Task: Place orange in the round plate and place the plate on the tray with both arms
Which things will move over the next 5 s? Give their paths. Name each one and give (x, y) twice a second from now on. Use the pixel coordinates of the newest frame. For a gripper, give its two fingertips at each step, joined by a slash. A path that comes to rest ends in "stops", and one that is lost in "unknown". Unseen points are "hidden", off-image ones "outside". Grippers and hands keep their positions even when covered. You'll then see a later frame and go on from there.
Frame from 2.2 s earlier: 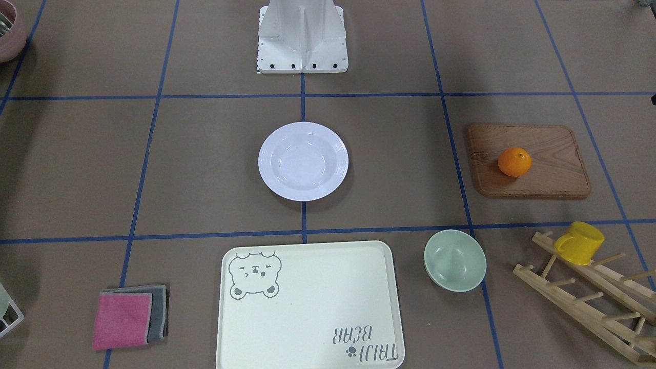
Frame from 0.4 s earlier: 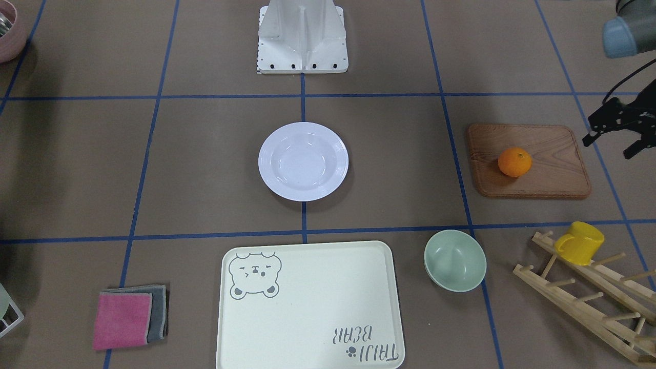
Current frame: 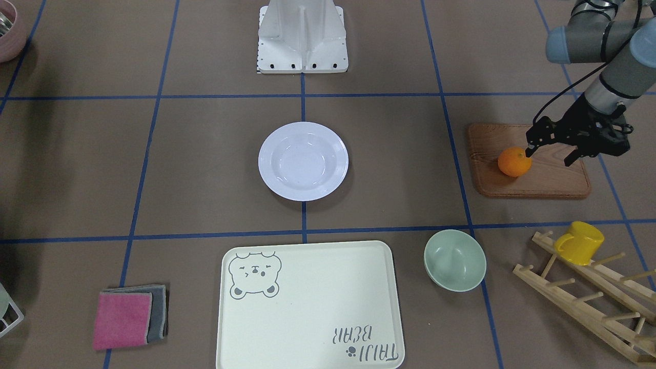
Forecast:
orange: (515, 162) (512, 162) (490, 160) (469, 159) (427, 155) (352, 151) (328, 156) (304, 161) stops
robot's left gripper: (565, 164)/(529, 155) (541, 163)/(506, 154) (533, 163)/(500, 155) (515, 160)/(488, 152) (445, 158)/(417, 152) (345, 148)/(316, 147) (316, 154)/(289, 154) (333, 152)/(296, 149) (452, 145)/(410, 138) (619, 145)/(570, 133) outside
robot's right gripper: outside outside outside outside outside (19, 161)/outside (28, 162)/outside (48, 161)/(18, 164) (112, 138)/(94, 138) (188, 112)/(175, 115) (230, 89)/(220, 95)

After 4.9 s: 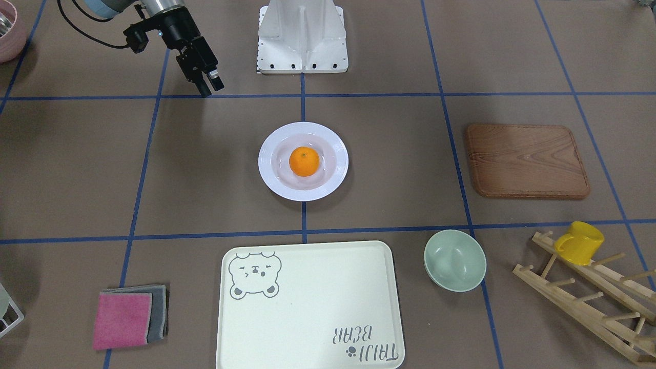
orange: (304, 161) (304, 161) (304, 161) (304, 168) (299, 183) (281, 218) (282, 251) (301, 283) (316, 309) stops
white round plate: (303, 161) (303, 161) (303, 161) (306, 164) (304, 175) (290, 208) (292, 240) (309, 271) (323, 296) stops
robot's right gripper: (222, 89)/(211, 96) (265, 102)/(257, 104) (280, 132)/(274, 130) (285, 151)/(280, 148) (285, 150)/(284, 150) (267, 170)/(267, 169) (276, 234)/(275, 233) (303, 267)/(301, 265) (288, 248)/(265, 237) (182, 232)/(142, 220) (7, 213)/outside

